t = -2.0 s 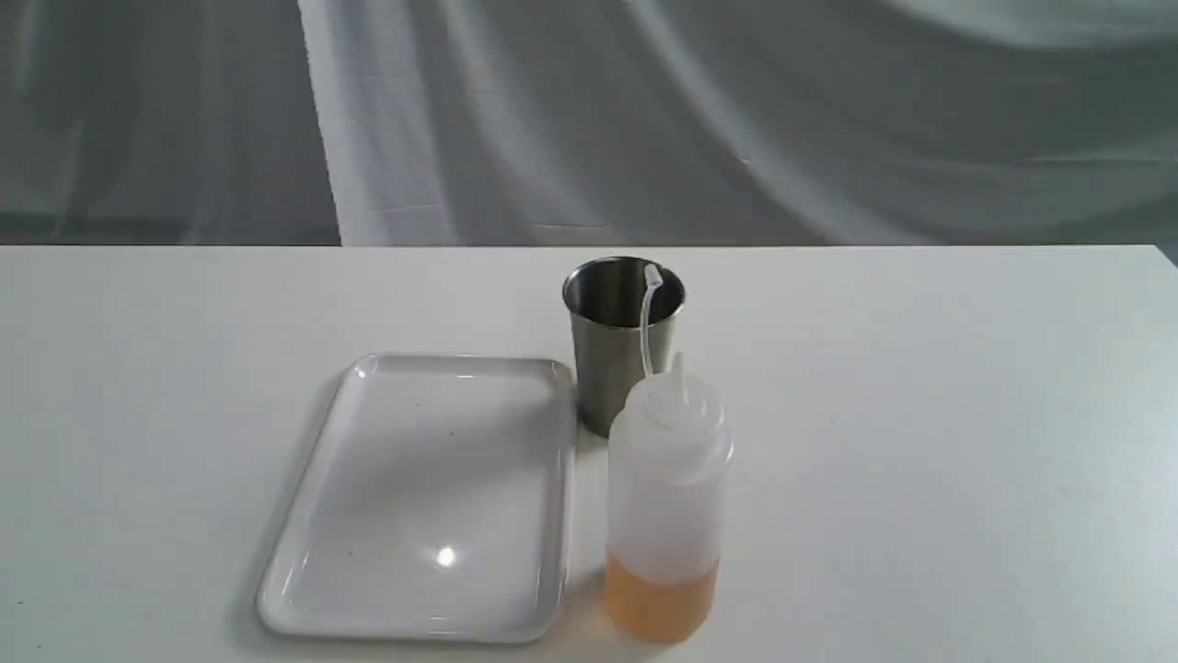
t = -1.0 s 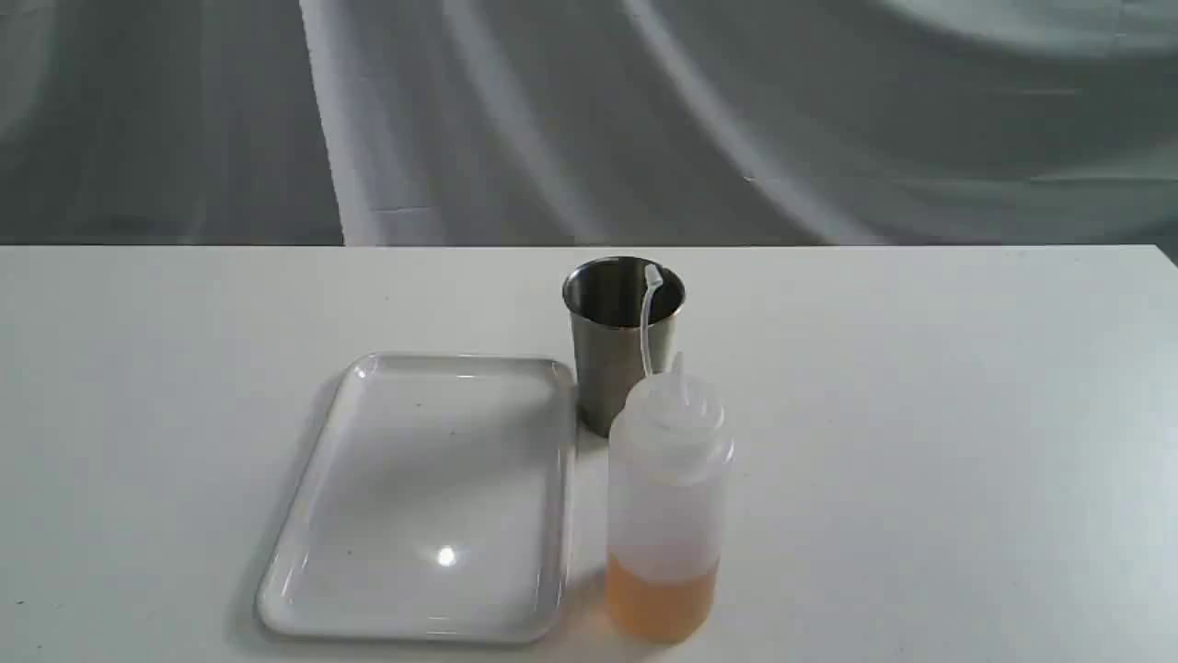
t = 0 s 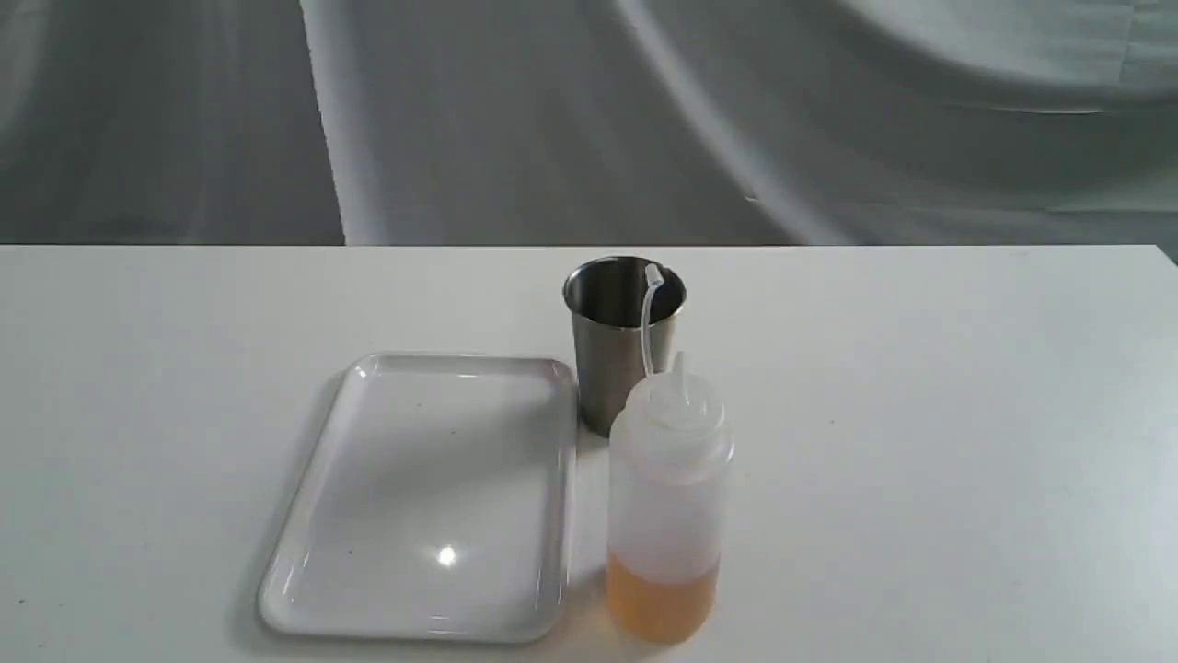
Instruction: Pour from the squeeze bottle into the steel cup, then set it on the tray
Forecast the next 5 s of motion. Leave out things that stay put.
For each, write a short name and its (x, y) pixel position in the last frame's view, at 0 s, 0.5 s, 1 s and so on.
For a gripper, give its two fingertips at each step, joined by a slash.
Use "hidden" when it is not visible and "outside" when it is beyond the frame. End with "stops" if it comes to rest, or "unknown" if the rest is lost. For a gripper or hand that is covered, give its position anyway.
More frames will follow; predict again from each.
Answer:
robot's right gripper: outside outside outside (1045, 239)/(1045, 239) (904, 465)/(904, 465) (810, 476)/(810, 476) (773, 534)/(803, 511) (696, 616)/(828, 500) (656, 607)/(781, 496) (628, 596)/(747, 487) (625, 593)/(740, 483)

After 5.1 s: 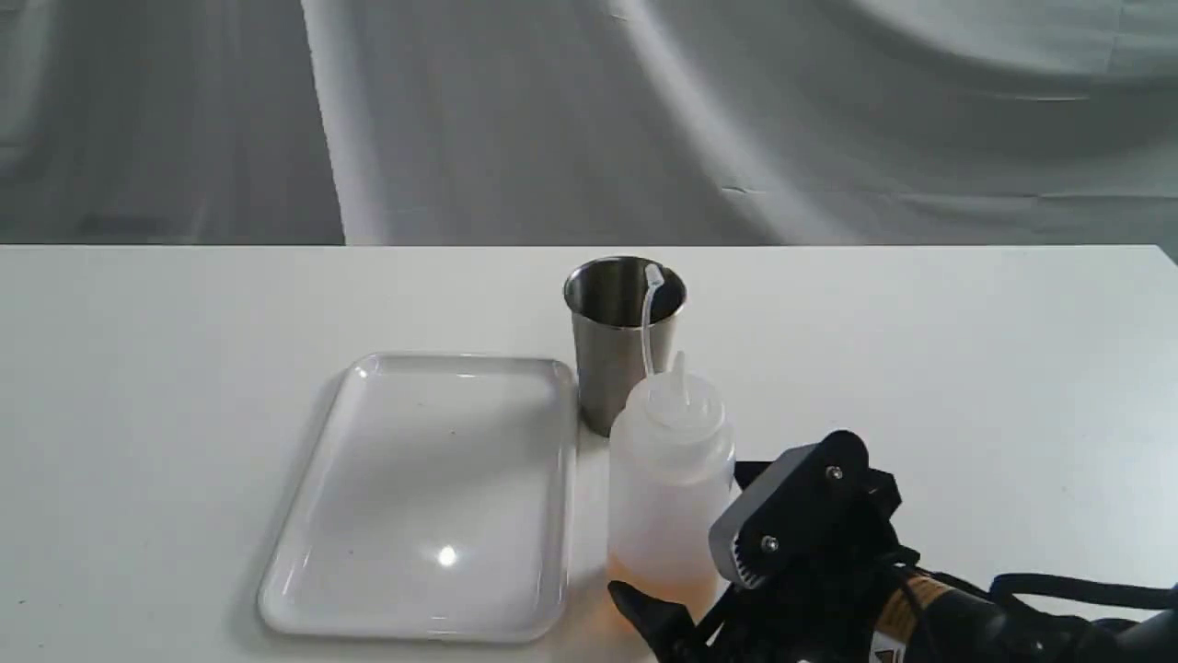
translucent squeeze bottle with amber liquid: (666, 508) (666, 508) (665, 508) (660, 507) (656, 505) (658, 472) (745, 319) (879, 159) (939, 74) (963, 58) (951, 52)
robot's right gripper: (626, 589)/(740, 477) (619, 582)/(726, 468) (594, 585)/(695, 472) (575, 564)/(678, 456) (591, 548)/(661, 474) (586, 534)/(656, 457) (641, 369)/(732, 307) (784, 213)/(904, 164) (844, 62)/(965, 20) (874, 54)/(983, 17) (863, 34)/outside

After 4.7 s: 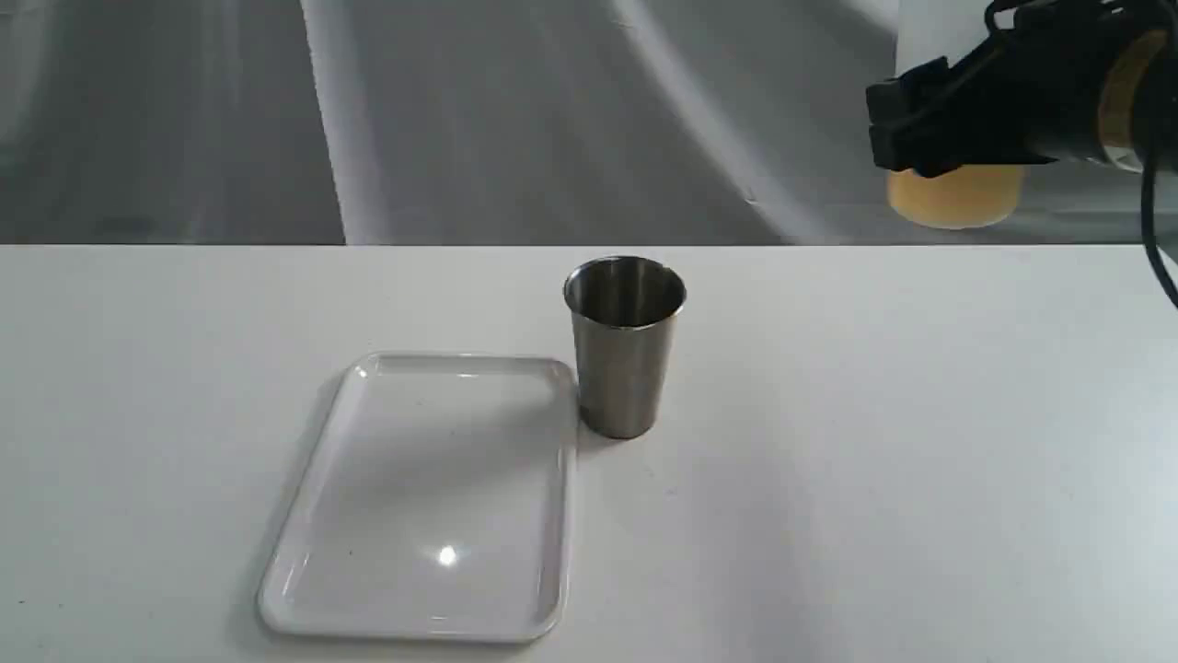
translucent squeeze bottle with amber liquid: (959, 88) (947, 33) (901, 57) (864, 87) (854, 87) (833, 135) (811, 161) (786, 192) (774, 212) (775, 206) (777, 194)
robot's right gripper: (879, 95)/(985, 55) (865, 13)/outside (832, 82)/(921, 32) (823, 111)/(900, 51) (824, 108)/(896, 41) (821, 179)/(868, 98) (802, 206)/(828, 118) (795, 232)/(800, 143) (795, 245)/(775, 161) (804, 241)/(772, 161) (806, 209)/(772, 129)

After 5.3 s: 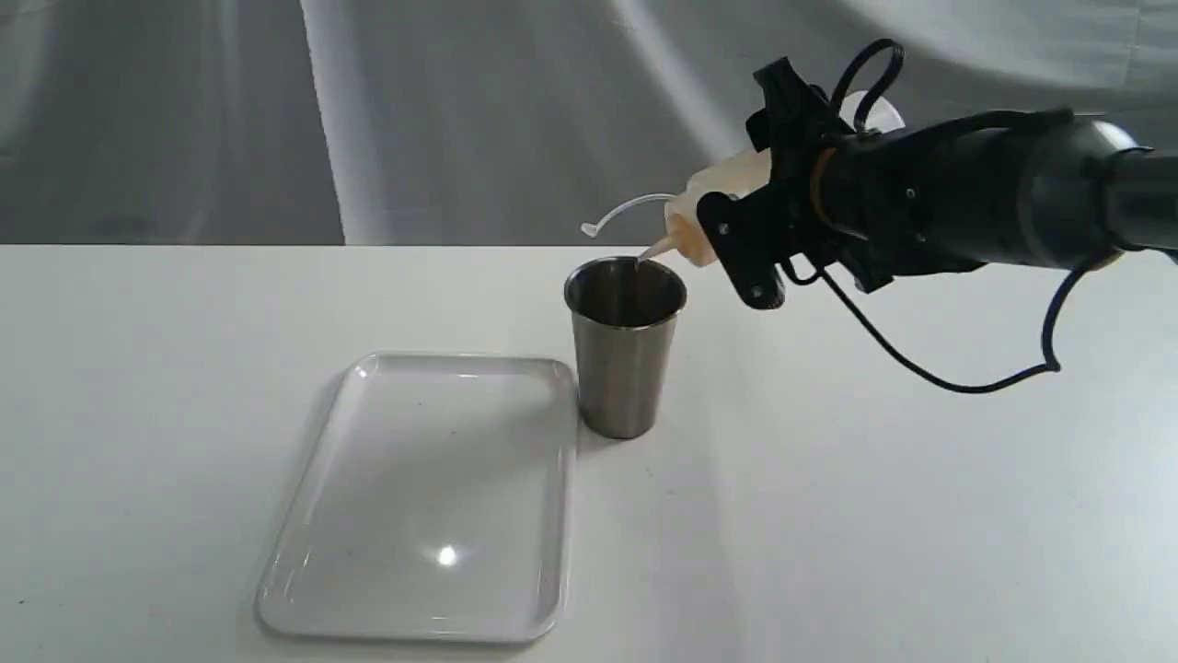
translucent squeeze bottle with amber liquid: (777, 188) (778, 188) (778, 178) (776, 165) (770, 164) (761, 155) (766, 141) (806, 90) (781, 37) (731, 9) (694, 2)
robot's right gripper: (809, 206)/(771, 129) (811, 205)/(768, 130) (808, 199)/(765, 125) (807, 182)/(764, 107) (799, 186)/(765, 106) (778, 192)/(775, 103) (753, 190)/(799, 112) (765, 110)/(850, 65) (709, 28)/outside outside outside

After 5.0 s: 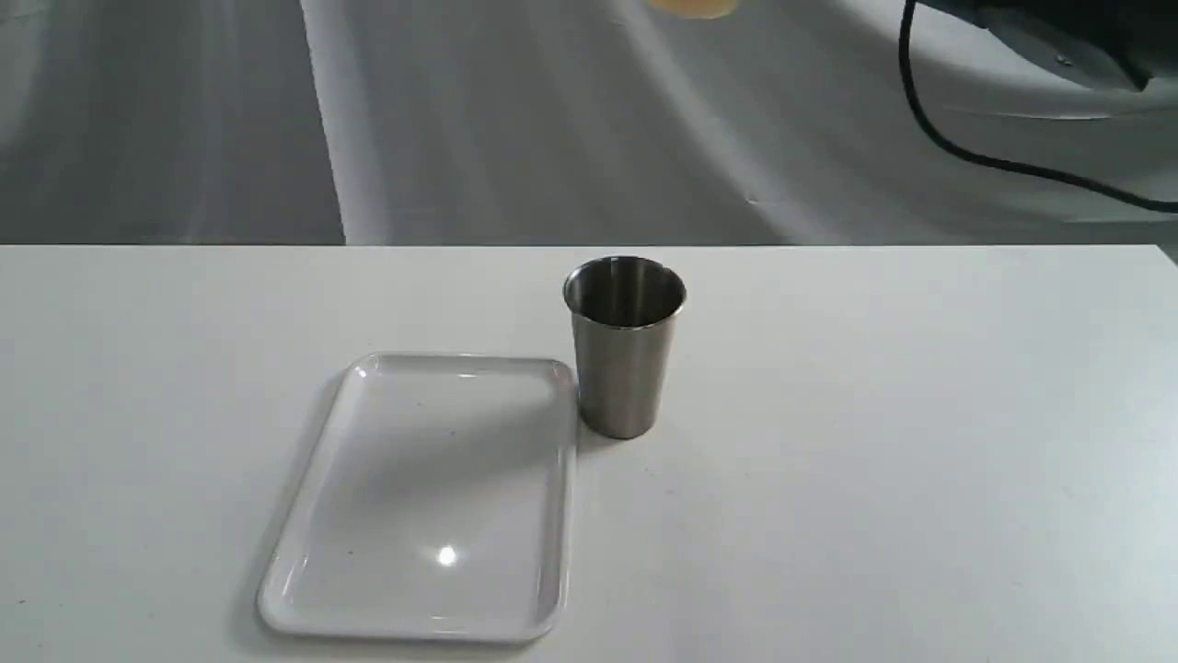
translucent squeeze bottle with amber liquid: (694, 2) (640, 4) (618, 9) (541, 37) (464, 122) (447, 193) (430, 264) (416, 326) (416, 355) (425, 389) (434, 403)
robot's right gripper: outside outside outside (463, 19)/outside (377, 151)/(444, 112) (334, 303)/(393, 240) (350, 383)/(400, 302) (357, 387)/(409, 310) (360, 408)/(412, 331) (370, 432)/(423, 359) (371, 431)/(427, 364)

